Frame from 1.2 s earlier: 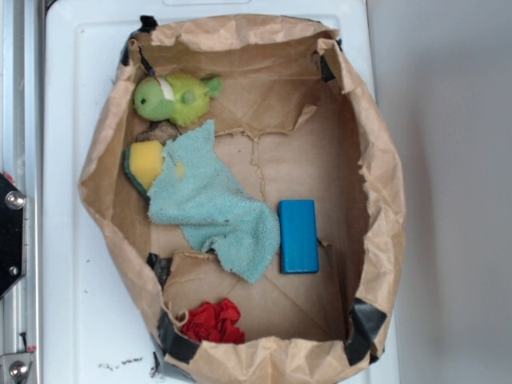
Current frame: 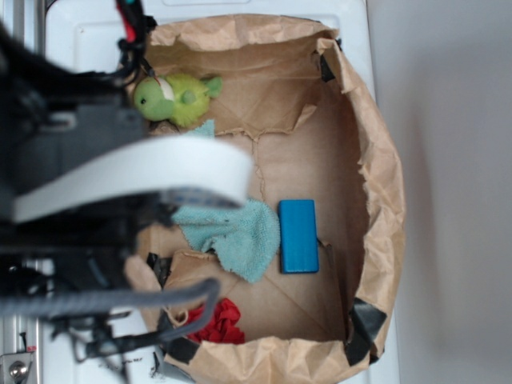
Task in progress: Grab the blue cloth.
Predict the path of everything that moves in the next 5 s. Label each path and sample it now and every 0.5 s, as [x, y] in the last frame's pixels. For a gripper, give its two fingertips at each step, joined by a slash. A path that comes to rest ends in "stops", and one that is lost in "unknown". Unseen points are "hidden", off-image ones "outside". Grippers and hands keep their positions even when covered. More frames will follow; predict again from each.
black robot gripper: [88, 156]/[84, 268] [203, 144]/[194, 247] [238, 146]/[224, 244] [236, 147]/[222, 244] [249, 150]/[226, 241] [270, 148]/[232, 231] [254, 164]/[213, 240] [245, 174]/[206, 248] [228, 182]/[192, 256] [196, 188]/[170, 263] [170, 190]/[150, 268]

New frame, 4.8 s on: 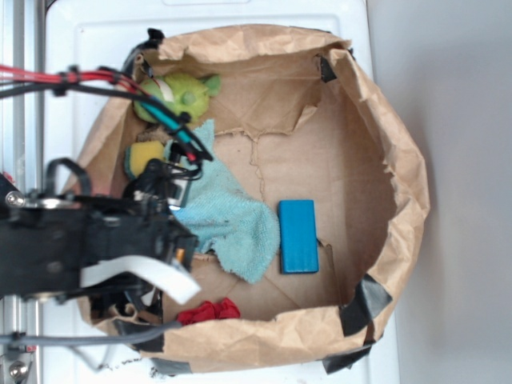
light blue cloth: [214, 202] [213, 200] [213, 200] [224, 202] [226, 202] [226, 204] [225, 207] [224, 209] [218, 200] [225, 198] [233, 195]
yellow and green sponge: [152, 167] [146, 165] [146, 166] [156, 168] [167, 171] [172, 171] [173, 169] [174, 167] hidden hidden hidden
crumpled red paper: [210, 323] [208, 323] [210, 323] [218, 324] [220, 326] [220, 326] [219, 325] stops
black robot gripper: [178, 192]/[156, 268] [162, 189]/[145, 268] [166, 192]/[150, 266] [200, 199]/[181, 255] [213, 203]/[196, 249] [217, 207]/[202, 244] [213, 209]/[203, 241] [210, 212]/[203, 238] [218, 196]/[214, 220] [226, 191]/[222, 217] [235, 186]/[230, 214]

